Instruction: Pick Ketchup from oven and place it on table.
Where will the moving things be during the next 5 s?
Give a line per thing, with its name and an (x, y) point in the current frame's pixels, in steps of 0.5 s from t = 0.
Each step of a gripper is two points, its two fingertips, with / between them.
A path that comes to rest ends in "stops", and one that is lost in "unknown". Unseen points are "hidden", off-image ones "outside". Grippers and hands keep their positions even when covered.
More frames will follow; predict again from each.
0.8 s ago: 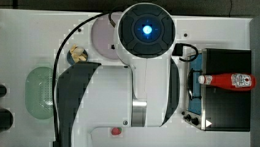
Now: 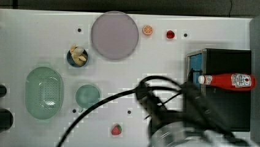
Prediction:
red ketchup bottle: (229, 81) (229, 81) (229, 81) (229, 81) (228, 82) (230, 80) (231, 80) (227, 80) (197, 77) (167, 74) (137, 72)
gripper: (171, 121)/(148, 91) (207, 103)/(198, 77) (229, 104)/(224, 80) (244, 93)/(242, 69) (232, 95)/(232, 74) (232, 90)/(233, 70) (235, 91)/(236, 76) (236, 91)/(236, 76) (252, 77)/(249, 57) (198, 68)/(189, 49) (139, 61)/(127, 49)

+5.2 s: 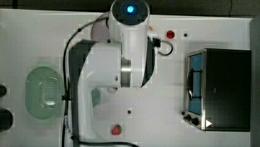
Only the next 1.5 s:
red ketchup bottle: (127, 72) (134, 86) hidden hidden
gripper: (131, 68)/(120, 56) (141, 86)/(133, 76) (148, 80)/(139, 68) (144, 87)/(134, 73)

